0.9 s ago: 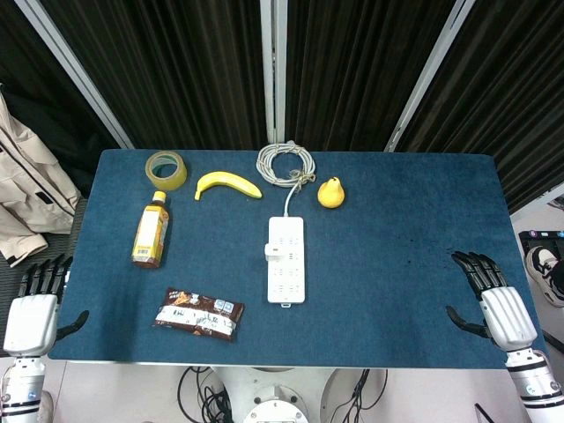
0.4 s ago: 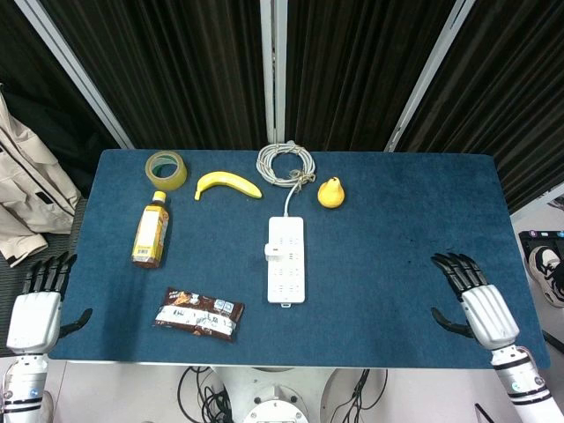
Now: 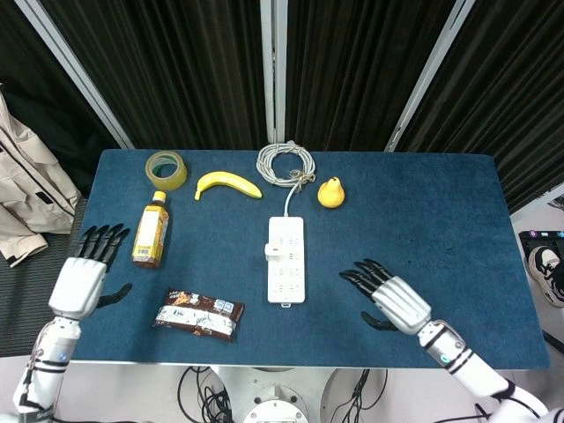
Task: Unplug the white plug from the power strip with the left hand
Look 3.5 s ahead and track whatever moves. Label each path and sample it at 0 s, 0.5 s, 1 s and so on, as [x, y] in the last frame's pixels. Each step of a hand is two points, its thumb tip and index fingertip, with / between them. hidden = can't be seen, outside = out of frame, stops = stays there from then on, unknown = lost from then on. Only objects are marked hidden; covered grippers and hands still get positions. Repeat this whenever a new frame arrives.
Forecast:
white plug: [274, 252] [274, 252] [274, 252] [274, 252] [274, 252] [275, 252] [275, 246] [256, 235]
left robot hand: [130, 286]/[129, 230] [214, 256]/[235, 217] [243, 259]/[264, 228] [266, 263]/[286, 240] [271, 263]/[287, 248] [277, 262]/[288, 251] [279, 257]/[289, 244] [256, 248]/[268, 229]
right robot hand: [362, 314]/[341, 274] [302, 310]/[278, 286] [297, 309]/[276, 288] [294, 308]/[275, 291] [293, 307]/[275, 291] [293, 307]/[274, 290] [293, 307]/[274, 291] [299, 308]/[279, 290]

